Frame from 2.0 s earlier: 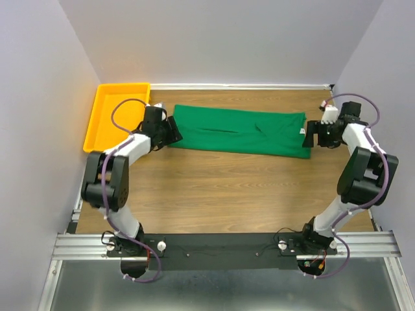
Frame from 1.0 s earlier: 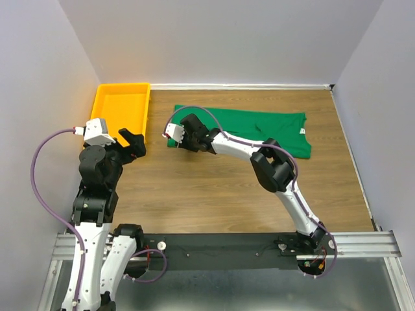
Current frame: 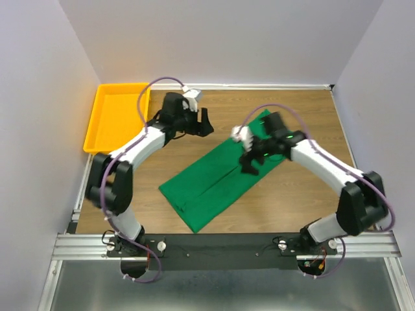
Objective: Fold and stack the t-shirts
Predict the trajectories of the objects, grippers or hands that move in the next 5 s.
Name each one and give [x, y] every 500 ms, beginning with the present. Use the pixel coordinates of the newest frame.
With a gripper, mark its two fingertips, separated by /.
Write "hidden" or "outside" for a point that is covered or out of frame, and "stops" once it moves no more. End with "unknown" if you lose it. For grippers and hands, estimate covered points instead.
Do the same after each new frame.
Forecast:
green t-shirt: [228, 171] [228, 171] [228, 171] [209, 165] [201, 161] [205, 158] [225, 148] [237, 142] stops
robot's left gripper: [200, 125]/[212, 129] [227, 132]/[236, 135] [235, 137]/[235, 137] [190, 131]/[192, 130] [160, 88]/[175, 86] [150, 119]/[165, 117] [169, 128]/[183, 129] [188, 181]/[198, 179] [194, 194]/[202, 188] [199, 191]/[202, 185] [203, 183]/[203, 183]
robot's right gripper: [239, 173]/[242, 154] [296, 156]/[312, 158] [294, 155]/[308, 160] [284, 151]/[296, 155] [234, 137]/[241, 140] [233, 134]/[233, 134] [266, 112]/[275, 115] [247, 185]/[248, 165] [243, 207]/[239, 186] [248, 210]/[243, 188] [246, 207]/[242, 188]

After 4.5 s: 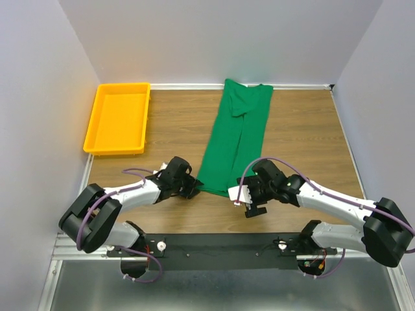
green t-shirt: [237, 142] [237, 142] [238, 140] [241, 129] [241, 123] [241, 120] stops
robot's left gripper: [199, 190]/[202, 184] [203, 183]/[203, 183] [204, 181]/[204, 181] [214, 153]/[214, 153] [220, 120]/[220, 120] [223, 115]/[223, 115] [223, 113]/[223, 113] [204, 101]/[211, 96] [212, 159]/[218, 152] [214, 148]/[219, 141] [218, 142]/[218, 141]
robot's right gripper: [248, 209]/[242, 188] [246, 206]/[242, 188] [241, 193]/[241, 193] [248, 161]/[248, 161] [260, 127]/[260, 127] [260, 124]/[260, 124] [260, 119]/[260, 119] [257, 122]/[265, 109] [255, 165]/[259, 149] [254, 160]/[258, 144] [252, 160]/[255, 145]

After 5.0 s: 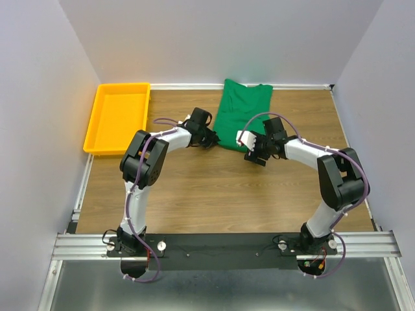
green t-shirt: [242, 119] [242, 119] [244, 162] [248, 149] [253, 136] [257, 126] [260, 118] [262, 113] [264, 112] [265, 111] [267, 119]
robot's left gripper: [218, 142]/[218, 141] [218, 143]/[218, 143] [215, 188]/[215, 188] [227, 146]/[227, 146] [242, 116]/[242, 116] [250, 100]/[250, 100] [252, 91]/[252, 91] [251, 97]/[251, 95] [238, 95]/[240, 89] [198, 76]/[210, 74] [199, 120]/[210, 119]
robot's right gripper: [252, 161]/[256, 146] [254, 151]/[254, 151] [258, 198]/[258, 198] [263, 165]/[263, 165] [272, 135]/[272, 135] [277, 119]/[277, 119] [285, 107]/[285, 107] [287, 105]/[287, 105] [282, 100]/[295, 95] [287, 108]/[302, 108] [276, 125]/[288, 131]

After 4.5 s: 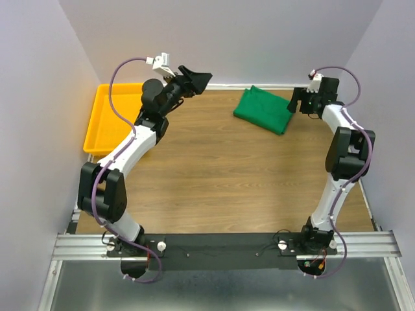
green t-shirt: [265, 111] [267, 119] [269, 127] [273, 139] [277, 152] [277, 152] [276, 153] [275, 154] [274, 154] stops
robot's left gripper: [198, 76]/[210, 74] [199, 120]/[210, 119] [200, 127]/[210, 127] [222, 135]/[233, 137] [246, 126]/[257, 130] [250, 135]/[257, 136] [255, 132]/[258, 132] [253, 137]/[253, 137] [251, 131]/[251, 131] [248, 139]/[248, 139] [248, 136]/[248, 136]
robot's right gripper: [286, 108]/[302, 108] [276, 125]/[288, 131] [277, 130]/[278, 131] [295, 164]/[301, 163] [306, 148]/[318, 146] [300, 144]/[311, 146] [300, 143]/[311, 146] [302, 142]/[313, 145] [302, 138]/[313, 141] [286, 127]/[293, 129] [285, 132]/[285, 132]

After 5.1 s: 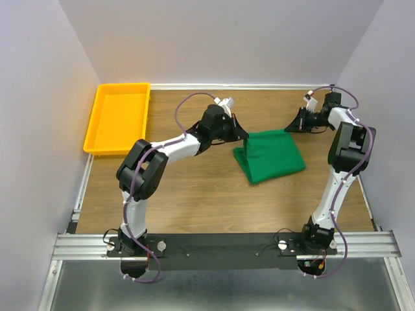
green t-shirt: [270, 155] [264, 157] [258, 159] [258, 159] [258, 159] [258, 159] [257, 160] [253, 163] [250, 165] stops
robot's left gripper: [248, 135]/[248, 135] [241, 145]/[241, 145] [227, 160]/[227, 160] [209, 156]/[214, 153] [218, 178]/[218, 178] [229, 176]/[229, 176] [230, 175]/[230, 175] [230, 175]/[230, 175] [219, 179]/[222, 176] [223, 165]/[228, 163] [225, 174]/[228, 174]
robot's right gripper: [285, 131]/[285, 131] [274, 126]/[274, 126] [260, 126]/[263, 127] [257, 134]/[264, 126] [227, 170]/[233, 157] [229, 167]/[234, 159] [230, 167]/[231, 166] [227, 168]/[227, 168] [224, 178]/[229, 167] [251, 139]/[262, 132] [257, 139]/[266, 139]

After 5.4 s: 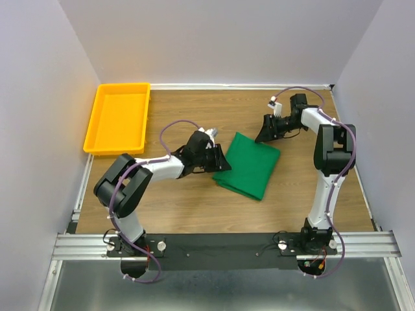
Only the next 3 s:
green t-shirt: [248, 166] [248, 166] [255, 160] [263, 153] [302, 133] [306, 130] [310, 126]
robot's left gripper: [227, 169]/[231, 168] [230, 187]/[232, 187] [225, 190]/[227, 190] [210, 166]/[212, 167] [204, 169]/[207, 170] [183, 150]/[196, 150] [124, 138]/[144, 130]
robot's right gripper: [255, 142]/[262, 141] [253, 145]/[258, 145] [254, 147]/[254, 147] [278, 139]/[278, 139] [330, 116]/[330, 117] [319, 120]/[338, 118] [330, 124]/[355, 130]

